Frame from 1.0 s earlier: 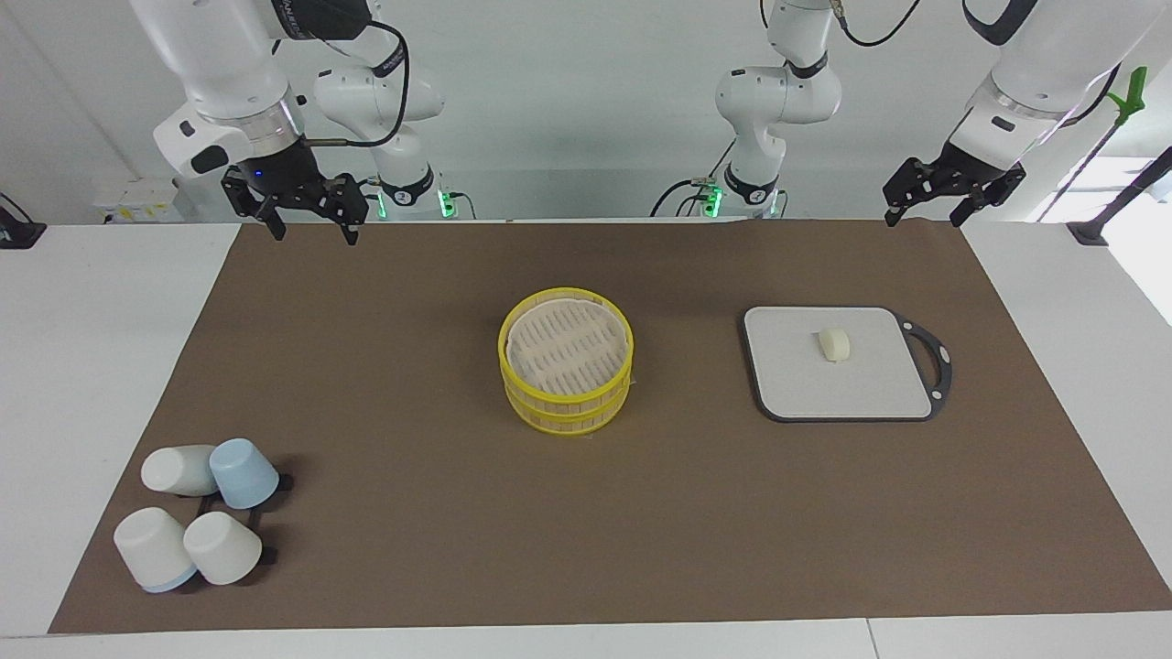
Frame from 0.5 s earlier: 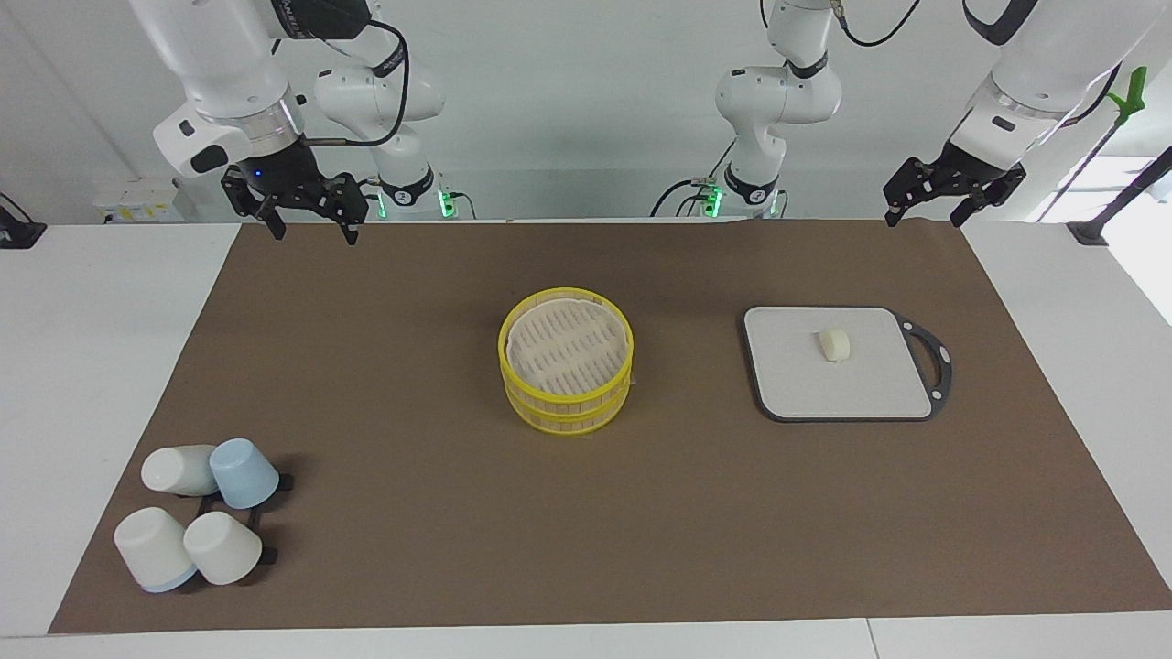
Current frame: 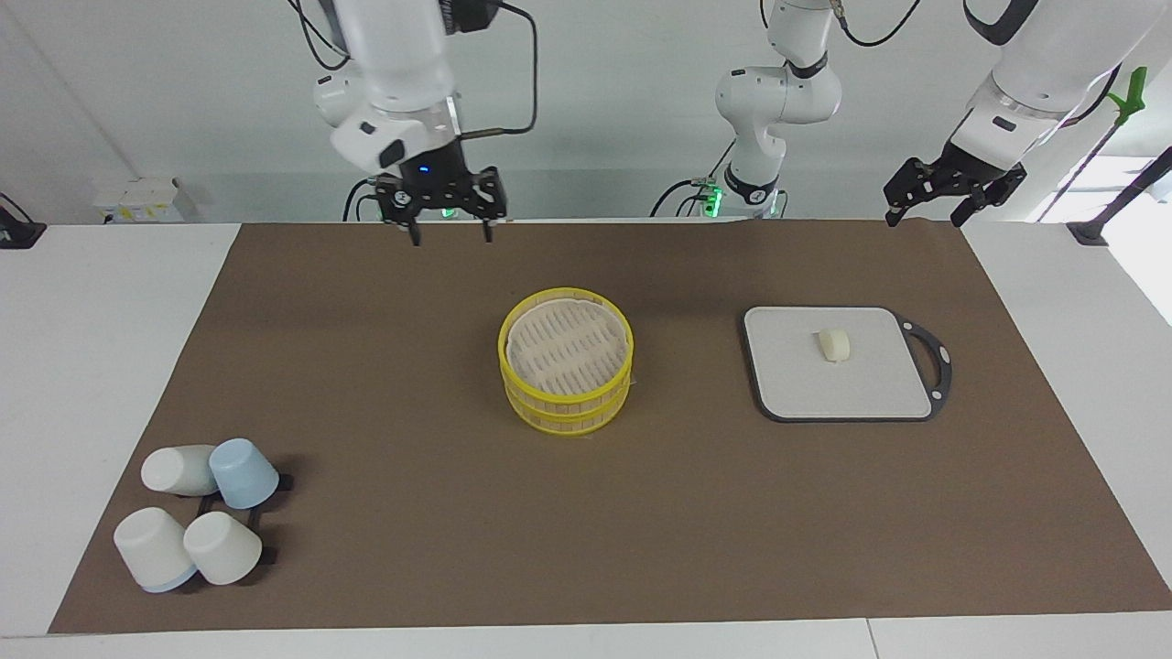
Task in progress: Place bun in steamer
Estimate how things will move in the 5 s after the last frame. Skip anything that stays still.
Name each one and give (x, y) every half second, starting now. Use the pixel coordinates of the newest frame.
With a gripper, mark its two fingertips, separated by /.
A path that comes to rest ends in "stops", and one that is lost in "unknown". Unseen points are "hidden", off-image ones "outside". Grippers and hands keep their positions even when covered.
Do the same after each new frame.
yellow-rimmed steamer lid: (566, 350) (566, 350) (566, 350) (566, 350) (547, 337) (392, 301) (235, 295) (240, 300) (265, 301) (472, 325) (540, 346)
small white bun: (833, 344) (833, 344) (836, 346) (840, 346) (844, 341) (777, 331) (598, 332) (580, 355) (579, 353) hidden hidden
left gripper: (416, 245)/(489, 242) (597, 319)/(659, 317) (602, 335)/(650, 333) (622, 334)/(638, 335) (611, 325)/(620, 327) (469, 289)/(478, 289) (315, 269)/(324, 269) (319, 274)/(328, 274) (343, 276)/(352, 276) (540, 302)/(549, 302) (605, 327)/(614, 328)
right gripper: (890, 225)/(956, 225) (863, 280)/(922, 278) (831, 334)/(882, 332) (827, 350)/(859, 347) (834, 344)/(854, 339) (766, 336)/(786, 327) (587, 332)/(607, 327) (569, 353)/(593, 349) (577, 342)/(626, 336) (739, 283)/(791, 272) (864, 247)/(924, 239)

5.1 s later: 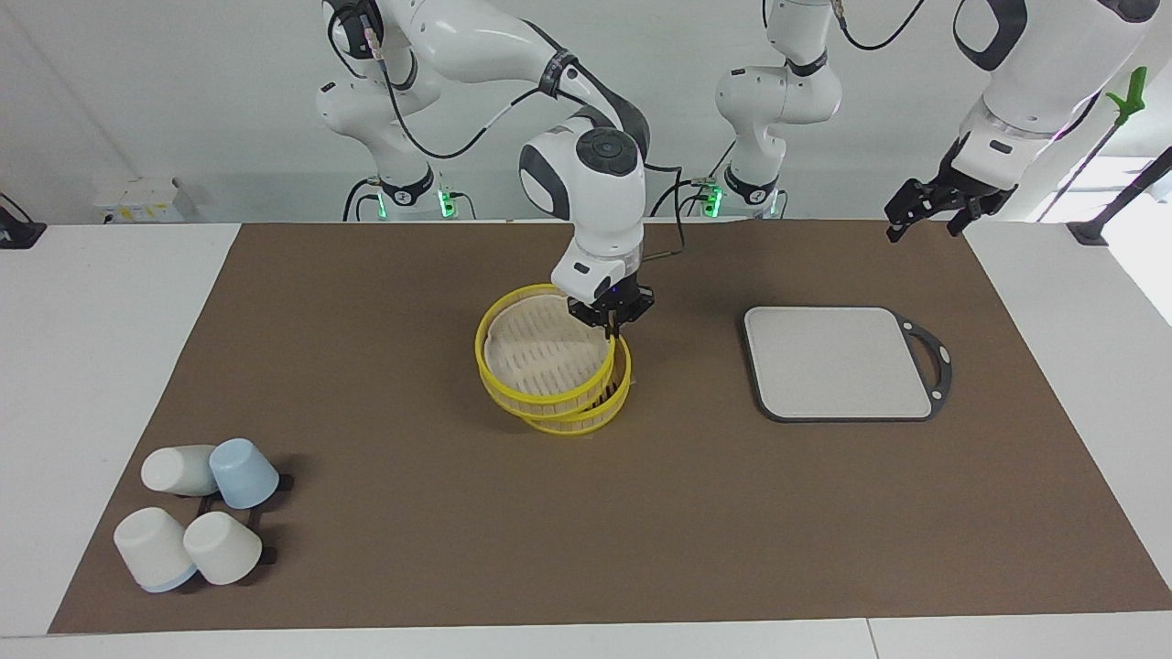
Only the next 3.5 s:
left gripper: (608, 333)/(617, 335) (621, 336)/(630, 336) (627, 341)/(639, 341) (594, 337)/(637, 335) (468, 287)/(533, 286) (347, 237)/(418, 240) (320, 242)/(392, 245) (304, 245)/(377, 249)

